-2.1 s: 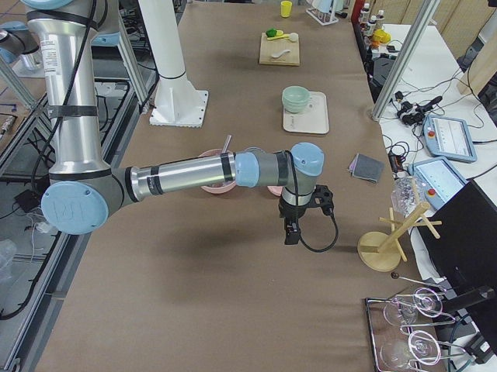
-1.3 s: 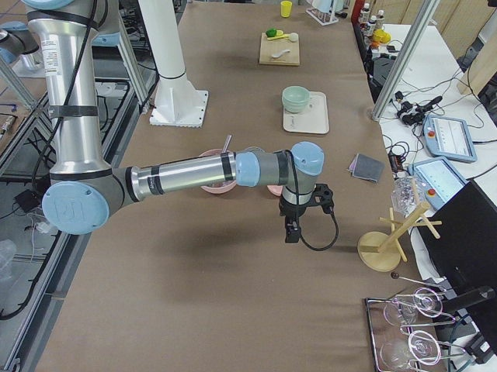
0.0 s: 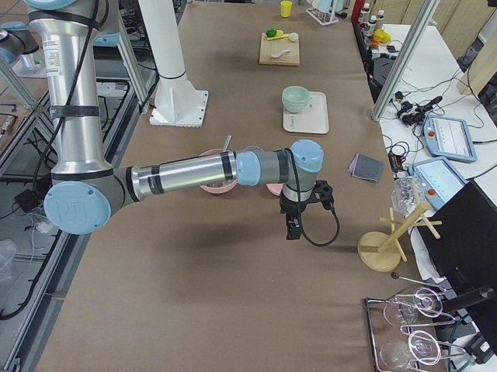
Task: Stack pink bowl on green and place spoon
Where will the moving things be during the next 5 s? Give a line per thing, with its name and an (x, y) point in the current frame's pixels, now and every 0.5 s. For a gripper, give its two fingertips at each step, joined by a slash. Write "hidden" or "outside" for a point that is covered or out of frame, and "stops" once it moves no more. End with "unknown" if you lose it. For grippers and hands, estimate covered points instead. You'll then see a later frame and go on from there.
small pink bowl: (281, 184) (281, 184) (281, 184) (281, 184) (281, 184) (282, 182) (284, 177) (286, 172) (290, 158) (301, 110) (303, 90)
robot's left gripper: outside outside outside outside outside outside outside outside (278, 0)/(277, 6) (278, 16)/(281, 22) (277, 22)/(280, 29)
robot's right gripper: (283, 214)/(290, 238) (283, 210)/(290, 233) (282, 201)/(288, 224) (282, 189)/(286, 210) (281, 185)/(284, 205) (280, 184)/(283, 201) (279, 187)/(282, 202) (281, 192)/(282, 196) (290, 168)/(290, 169) (295, 119)/(295, 119) (298, 94)/(298, 95)

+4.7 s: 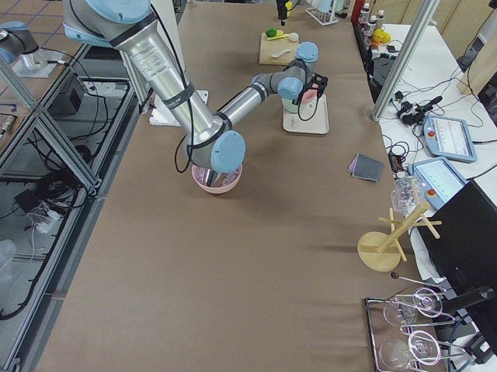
small pink bowl: (304, 94) (302, 87) (301, 84) (301, 85) (300, 86) (298, 89) stops
white spoon: (280, 53) (280, 53) (280, 53) (280, 53) (280, 53) (280, 53) (280, 54) (280, 54) (281, 56) (289, 63) (297, 70)
robot's left gripper: (278, 20)/(281, 26) (277, 25)/(279, 31) (275, 35)/(278, 42) (275, 42)/(279, 49) (280, 47)/(284, 55) (280, 48)/(283, 55) (280, 50)/(283, 55) (281, 52)/(282, 55) (282, 55)/(284, 56) (293, 62)/(295, 63) (302, 68)/(304, 69)
robot's right gripper: (297, 103)/(297, 104) (298, 92)/(297, 93) (297, 93)/(297, 94) (297, 94)/(297, 95) (297, 94)/(297, 95) (302, 86)/(298, 97) (313, 88)/(305, 104) (318, 100)/(310, 118) (323, 102)/(315, 121) (323, 124)/(316, 145) (319, 145)/(315, 167)

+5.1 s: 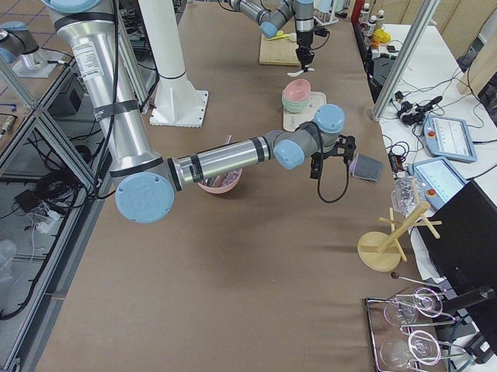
white spoon: (300, 72) (300, 81) (301, 90) stops
robot's left gripper: (302, 72)/(304, 73) (301, 80)/(303, 81) (304, 80)/(307, 81) (301, 69)/(308, 73) (291, 39)/(294, 45) (279, 13)/(275, 21) (270, 7)/(266, 15) stops
robot's right gripper: (317, 152)/(314, 174) (315, 158)/(313, 180) (315, 159)/(313, 181) (314, 163)/(312, 185) (304, 194)/(305, 218) (282, 232)/(288, 256) (280, 236)/(286, 261) (280, 235)/(286, 260) (280, 235)/(286, 260) (280, 233)/(287, 258) (285, 228)/(291, 252)

